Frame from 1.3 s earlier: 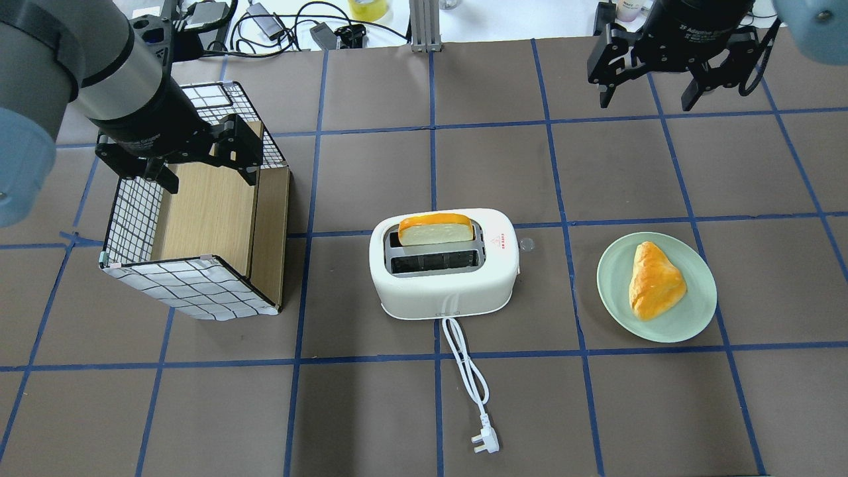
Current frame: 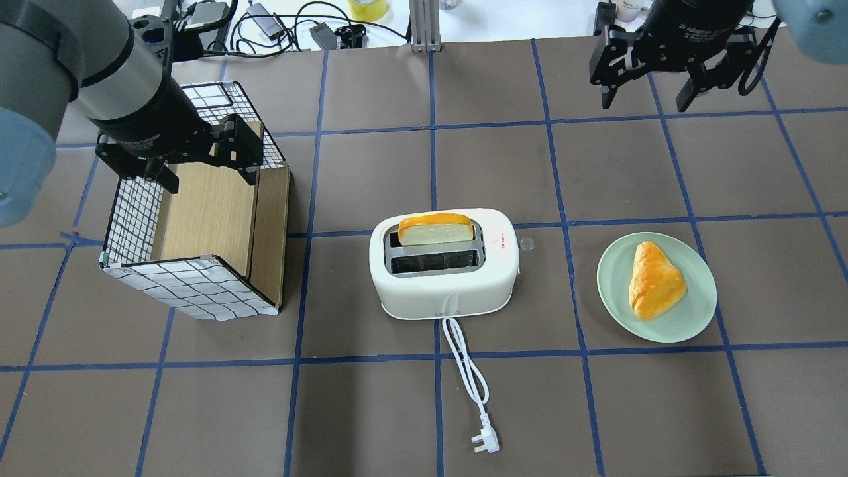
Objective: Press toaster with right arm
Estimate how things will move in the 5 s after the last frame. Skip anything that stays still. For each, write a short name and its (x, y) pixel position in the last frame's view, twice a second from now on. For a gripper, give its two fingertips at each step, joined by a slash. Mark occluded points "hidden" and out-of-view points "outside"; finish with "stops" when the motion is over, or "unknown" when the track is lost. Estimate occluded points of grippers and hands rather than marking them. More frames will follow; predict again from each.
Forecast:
robot's right gripper: (609, 102)/(681, 105) (607, 102)/(655, 107) (578, 122)/(596, 127) (573, 150)/(573, 150) (550, 195)/(550, 195) (537, 220)/(537, 220) (531, 238)/(531, 238) (531, 244)/(531, 244) (530, 247)/(530, 247) (529, 253)/(529, 253) (529, 254)/(529, 254)

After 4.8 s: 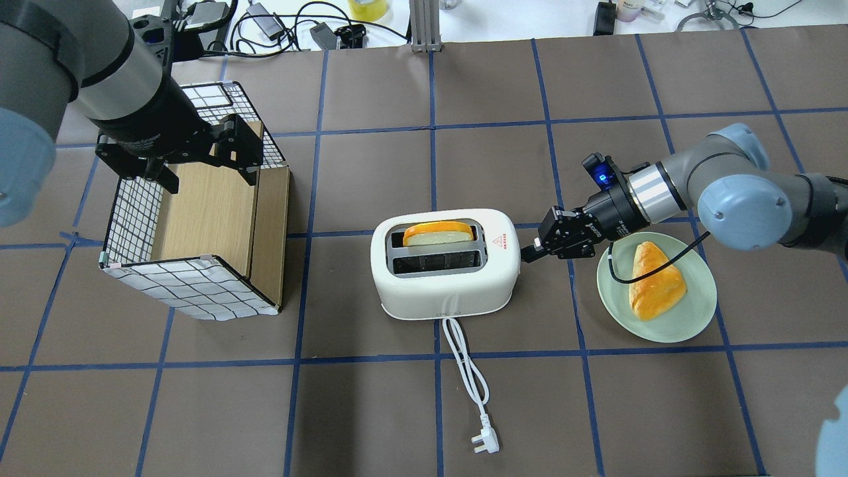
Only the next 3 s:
robot's right gripper: (529, 254)/(529, 254) (533, 248)/(533, 248) (564, 203)/(564, 204) (642, 137)/(649, 139) (662, 105)/(716, 109) (649, 86)/(728, 92) (644, 87)/(722, 93)

